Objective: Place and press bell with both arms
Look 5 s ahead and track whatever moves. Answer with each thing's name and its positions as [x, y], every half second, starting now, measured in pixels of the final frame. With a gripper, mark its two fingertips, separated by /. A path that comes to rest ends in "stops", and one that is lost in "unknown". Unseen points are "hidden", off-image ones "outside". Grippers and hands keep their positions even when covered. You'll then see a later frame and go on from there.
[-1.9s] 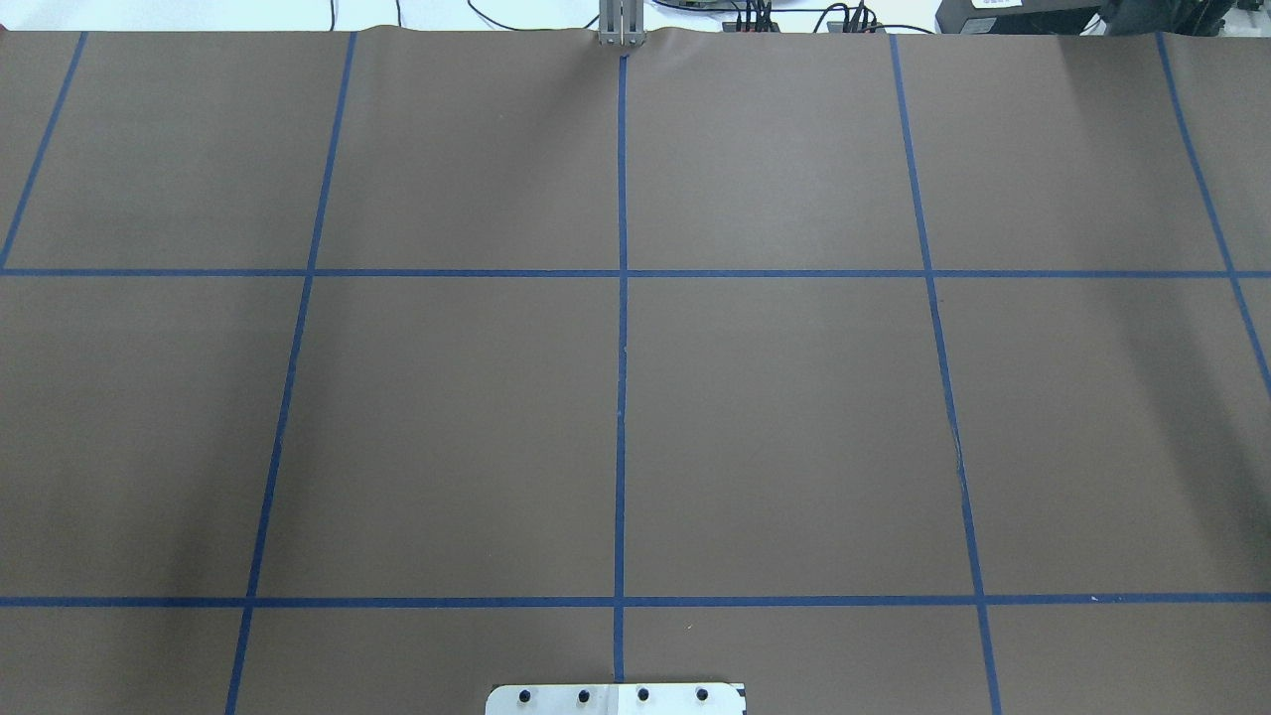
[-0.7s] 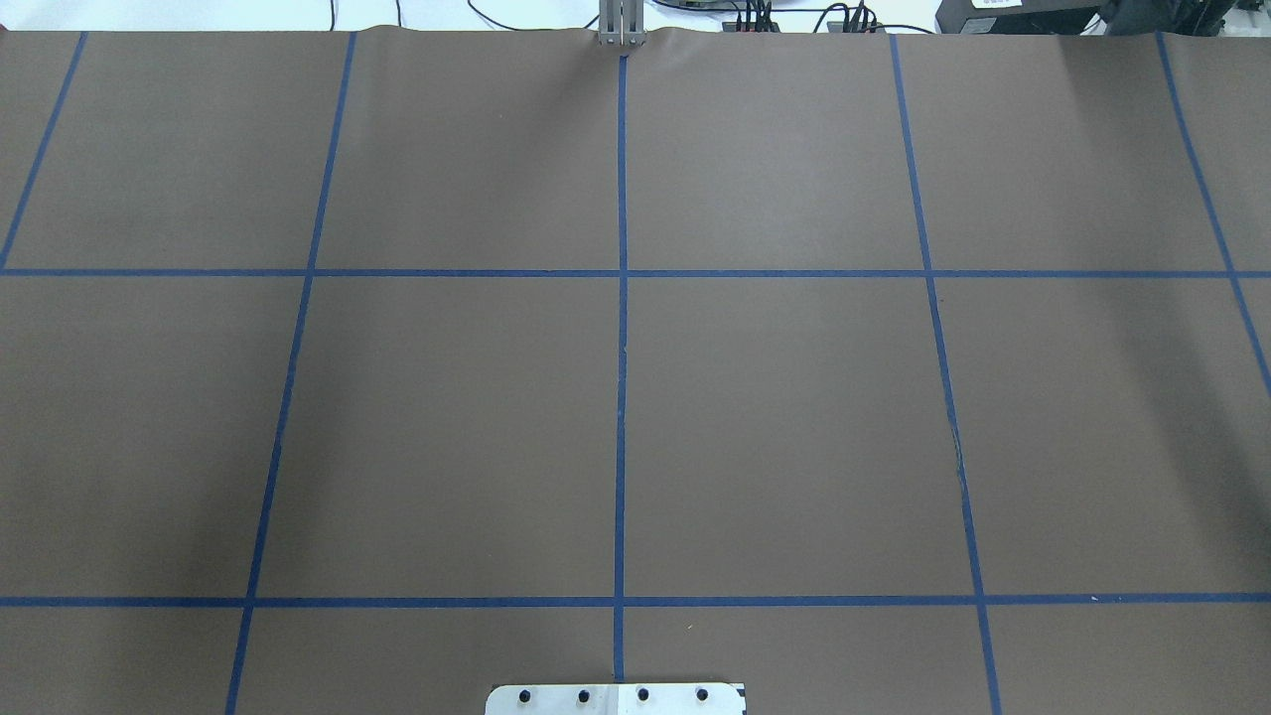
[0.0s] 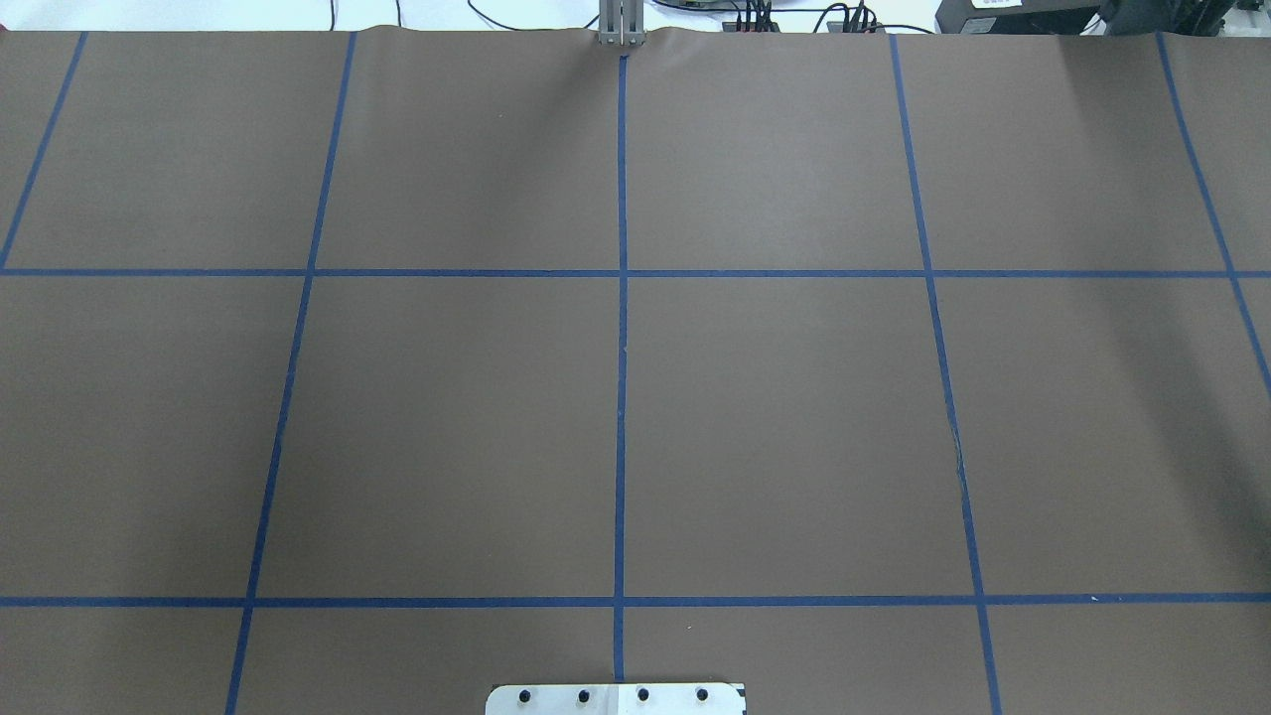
robot's right gripper: outside outside outside outside outside outside [1250, 205]/outside [1241, 193]/outside stops

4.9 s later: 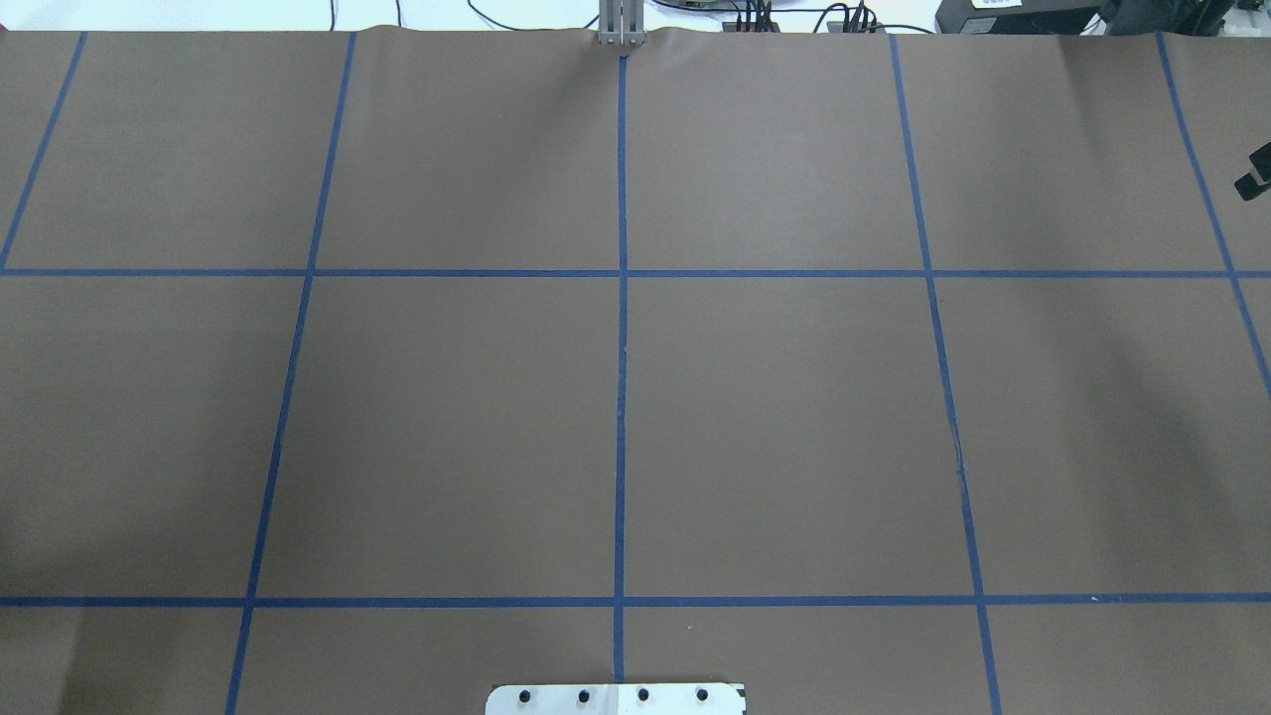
light blue bell: hidden hidden hidden hidden hidden hidden hidden hidden hidden [281, 166] [434, 199]
robot's left gripper: outside outside outside outside outside outside outside outside/[6, 282] [154, 180]/[216, 168] [316, 155]/[370, 151] [486, 212]/[535, 211]
robot's right gripper: [1241, 194]/outside [1241, 195]/outside [1241, 194]/outside [1239, 191]/outside [1236, 185]/outside [1237, 186]/outside [1238, 191]/outside [1235, 200]/outside [1223, 182]/outside [1165, 153]/[1238, 151] [1115, 150]/[1192, 149]

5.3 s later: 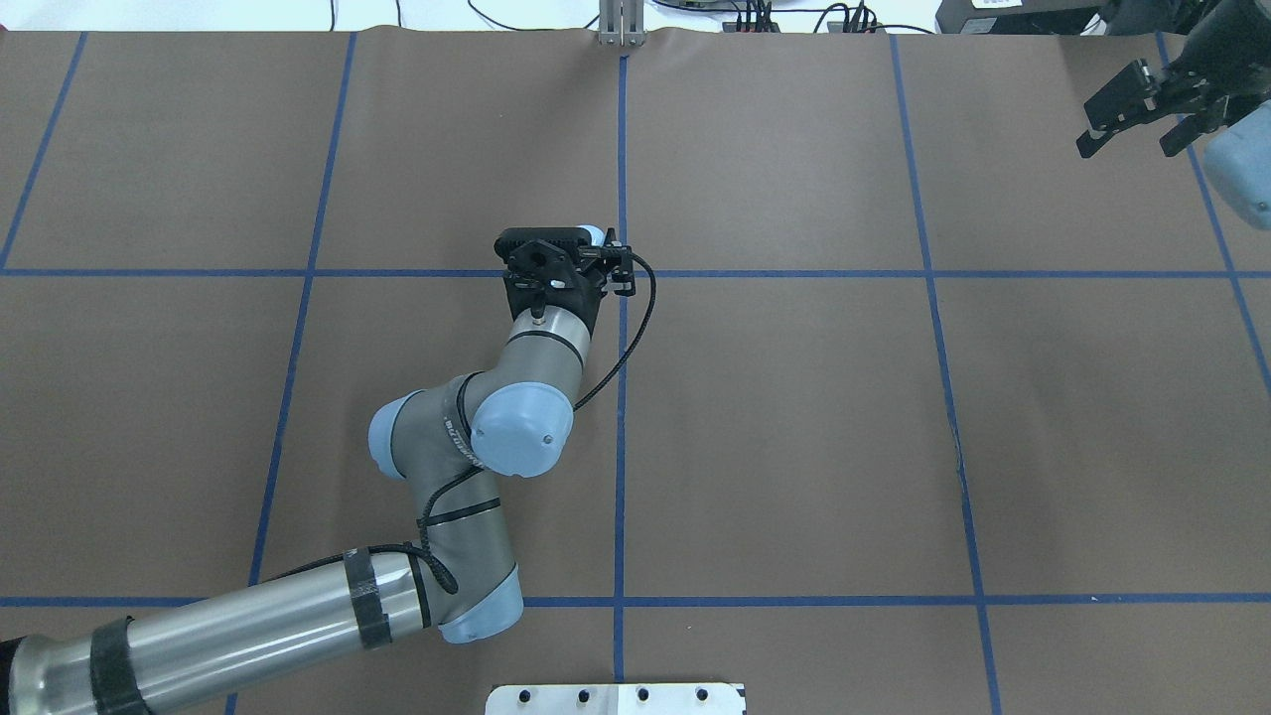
light blue bell: [584, 250] [610, 256] hidden hidden hidden hidden [624, 280] stops
robot's left gripper: [562, 232]/[610, 232] [595, 237]/[643, 237] [611, 240]/[658, 241] [605, 249]/[651, 251] [609, 255]/[658, 257] [611, 232]/[681, 233] [562, 174]/[631, 181] [432, 112]/[501, 129] [314, 106]/[382, 124] [160, 117]/[230, 141] [36, 132]/[112, 163]
robot's right gripper: [1084, 152]/[1161, 151] [1073, 154]/[1150, 152] [1070, 154]/[1147, 152] [1069, 154]/[1146, 152] [1066, 151]/[1143, 149] [1045, 136]/[1123, 135] [989, 134]/[1050, 133] [862, 142]/[866, 142] [744, 152]/[744, 152] [652, 193]/[652, 193] [624, 227]/[624, 227]

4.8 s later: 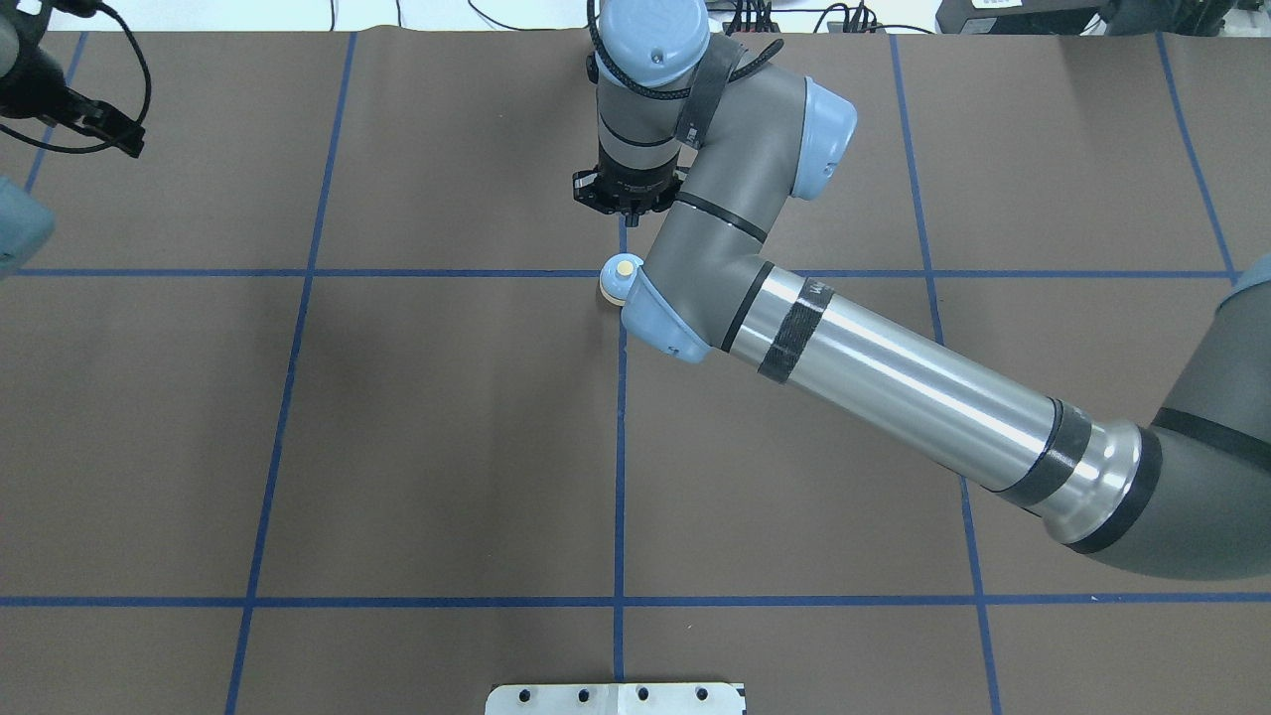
robot's left gripper: [71, 122]/[145, 151] [20, 139]/[96, 171] [19, 141]/[95, 172] [19, 140]/[95, 172] [19, 139]/[95, 171] [11, 140]/[88, 172] outside/[10, 198] outside outside outside outside
robot's right gripper: [631, 218]/[631, 218] [622, 236]/[622, 236] [624, 244]/[624, 244] [624, 254]/[624, 254] [625, 255]/[625, 255] [626, 224]/[626, 224] [748, 211]/[755, 211] [942, 190]/[1005, 174] [1167, 193]/[1243, 174] outside outside

